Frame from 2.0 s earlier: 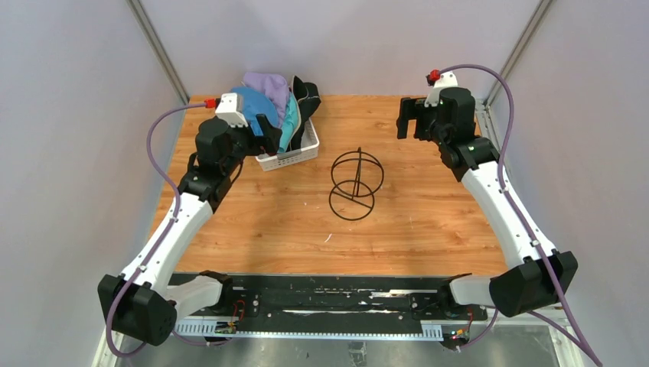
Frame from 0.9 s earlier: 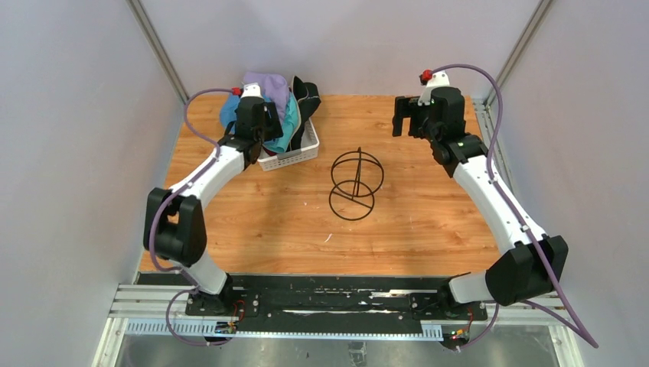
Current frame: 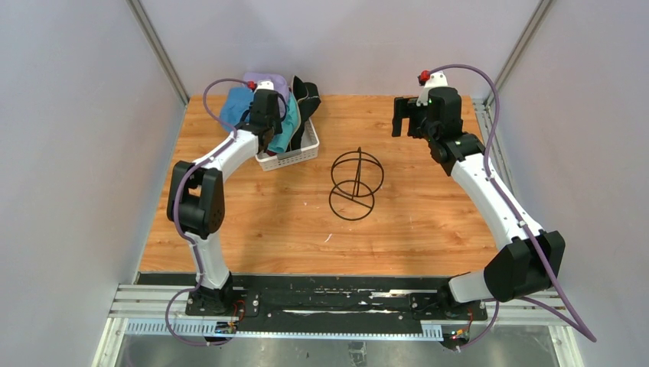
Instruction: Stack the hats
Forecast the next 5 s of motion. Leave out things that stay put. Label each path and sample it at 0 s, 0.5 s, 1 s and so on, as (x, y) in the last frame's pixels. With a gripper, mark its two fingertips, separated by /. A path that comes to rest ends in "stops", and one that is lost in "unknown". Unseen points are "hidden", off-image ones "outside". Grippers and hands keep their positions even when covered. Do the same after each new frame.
blue bucket hat: (244, 111) (244, 111) (244, 111) (237, 90) (271, 87) (336, 98) (392, 113) (393, 148) (390, 168) (371, 162) (373, 177)
robot's left gripper: (264, 125)/(273, 124) (261, 126)/(275, 125) (263, 129)/(269, 128) (257, 112)/(257, 112) (270, 58)/(270, 58) (334, 72)/(334, 72) (392, 87)/(392, 87) (393, 116)/(393, 116) (385, 146)/(385, 146) (355, 138)/(355, 138) (350, 150)/(350, 150)
robot's right gripper: (394, 121)/(426, 118) (394, 121)/(426, 118) (394, 121)/(426, 118) (394, 121)/(426, 118) (388, 116)/(420, 112) (404, 107)/(439, 106) (436, 106)/(472, 112) (454, 106)/(491, 115) (457, 106)/(495, 115) (453, 107)/(491, 115) (448, 109)/(484, 117)

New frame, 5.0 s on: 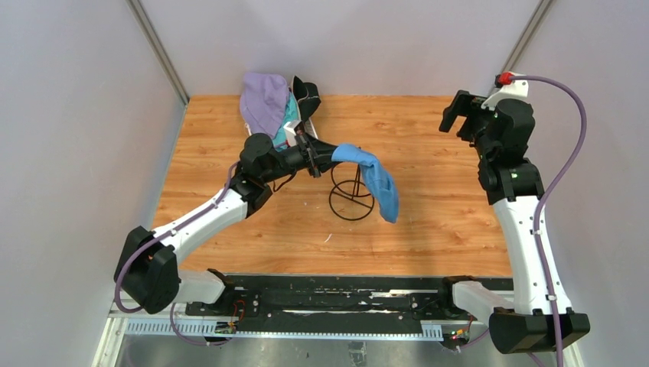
blue bucket hat: (373, 178) (365, 165) (356, 167) (353, 169) (351, 172) (350, 175) (359, 173) (369, 168) (365, 156) (357, 165) (352, 172)
robot's left gripper: (350, 150)/(350, 150) (348, 127)/(348, 127) (342, 132)/(342, 132) (341, 142)/(341, 142) (341, 142)/(341, 142) (343, 141)/(343, 141) (343, 135)/(343, 135) (341, 133)/(341, 133) (335, 128)/(335, 128) (320, 153)/(320, 153) (325, 151)/(325, 151)
robot's right gripper: (447, 110)/(483, 117) (421, 122)/(452, 123) (402, 136)/(426, 128) (391, 148)/(406, 138) (376, 156)/(384, 146) (368, 159)/(369, 158) (375, 157)/(376, 157) (386, 145)/(387, 145) (390, 131)/(390, 131) (390, 136)/(391, 135) (388, 142)/(389, 141)

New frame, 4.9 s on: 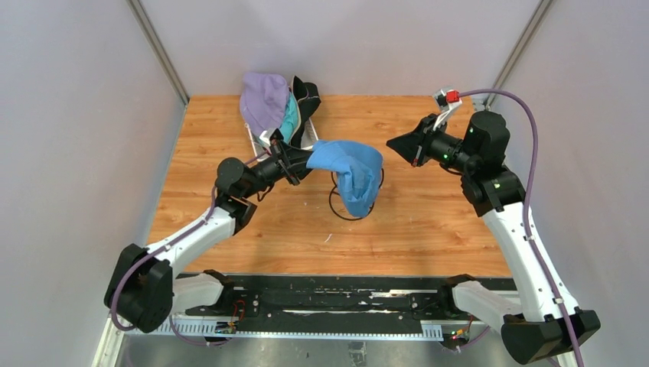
blue bucket hat: (352, 173) (355, 162) (360, 156) (360, 152) (360, 150) (361, 149) (360, 132) (364, 119) (360, 110) (368, 109) (369, 112)
robot's left gripper: (325, 153)/(325, 153) (330, 119)/(330, 119) (334, 121)/(334, 121) (337, 120)/(337, 120) (338, 115)/(338, 115) (339, 117)/(339, 117) (339, 106)/(339, 105) (340, 97)/(329, 86) (329, 107)/(314, 91) (324, 116)/(310, 97) (315, 127)/(320, 110)
robot's right gripper: (387, 142)/(388, 141) (395, 139)/(397, 139) (398, 139)/(402, 137) (392, 146)/(408, 141) (376, 165)/(392, 153) (354, 171)/(367, 159) (367, 147)/(368, 146) (378, 127)/(379, 127) (383, 114)/(384, 113) stops

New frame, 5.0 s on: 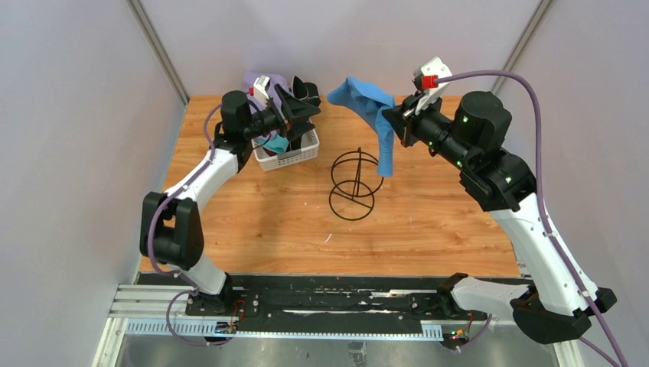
blue bucket hat: (369, 113) (351, 108) (330, 97) (318, 85) (329, 75) (339, 81) (339, 80) (338, 83) (338, 86) (348, 90) (353, 91)
robot's left gripper: (314, 127)/(319, 110) (309, 140)/(320, 128) (311, 143)/(323, 135) (314, 149)/(324, 142) (311, 137)/(313, 131) (318, 135)/(316, 129) (323, 126)/(317, 120) (329, 128)/(323, 122) (333, 125)/(327, 118) (337, 119)/(332, 112) (339, 112)/(333, 105)
robot's right gripper: (384, 110)/(385, 110) (366, 105)/(367, 105) (344, 94)/(345, 93) (331, 82)/(332, 81) (340, 71)/(341, 70) (347, 74)/(348, 74) (346, 73)/(347, 73) (344, 76)/(345, 75) (344, 78)/(345, 78) (350, 85)/(351, 85) (353, 88)/(354, 88)

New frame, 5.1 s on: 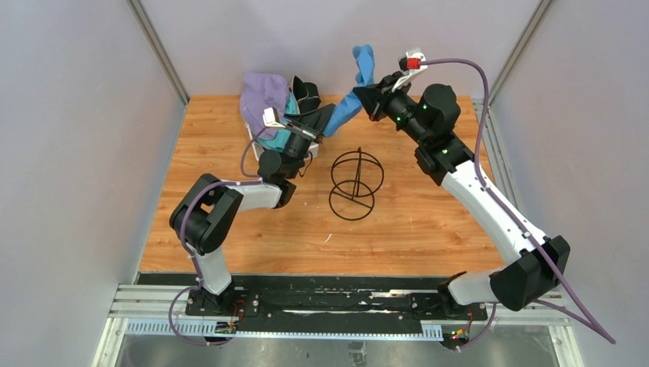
blue bucket hat: (354, 91) (364, 97) (368, 125) (372, 156) (359, 166) (352, 173) (351, 178) (352, 181) stops
robot's left gripper: (336, 108)/(333, 104) (345, 94)/(345, 94) (365, 117)/(365, 117) (356, 153)/(356, 153) (340, 160)/(340, 160) (324, 173)/(324, 173) (323, 181)/(323, 181) (314, 180)/(320, 176) (316, 173)/(321, 169) (323, 170)/(327, 166) (322, 178)/(325, 174)
robot's right gripper: (355, 88)/(356, 87) (372, 90)/(373, 89) (395, 105)/(396, 104) (387, 143)/(388, 142) (374, 149)/(375, 149) (363, 150)/(377, 144) (370, 141)/(394, 132) (378, 143)/(404, 136) (390, 153)/(418, 148) (398, 171)/(426, 169) (398, 180)/(424, 180)

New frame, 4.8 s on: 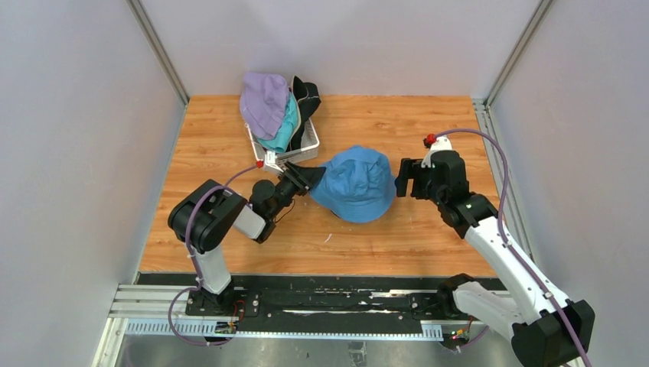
blue bucket hat: (355, 185) (357, 185) (356, 186) (356, 186) (356, 185) (355, 180) (355, 178) (356, 178) (358, 178) (364, 181) (370, 183)
robot's left gripper: (323, 171)/(326, 168) (320, 184)/(324, 180) (300, 176)/(305, 172) (274, 153)/(284, 150) (273, 162)/(285, 158) (267, 161)/(284, 155) (269, 162)/(286, 156) (301, 171)/(318, 167) (315, 176)/(332, 173) (331, 182)/(347, 180) (336, 188)/(353, 187)
robot's right gripper: (398, 181)/(424, 179) (395, 170)/(421, 169) (375, 161)/(396, 153) (344, 173)/(356, 161) (335, 174)/(344, 165) (339, 189)/(347, 181) (349, 193)/(362, 182) (371, 166)/(392, 158) (374, 159)/(398, 155) (368, 149)/(391, 146) (369, 141)/(392, 138)

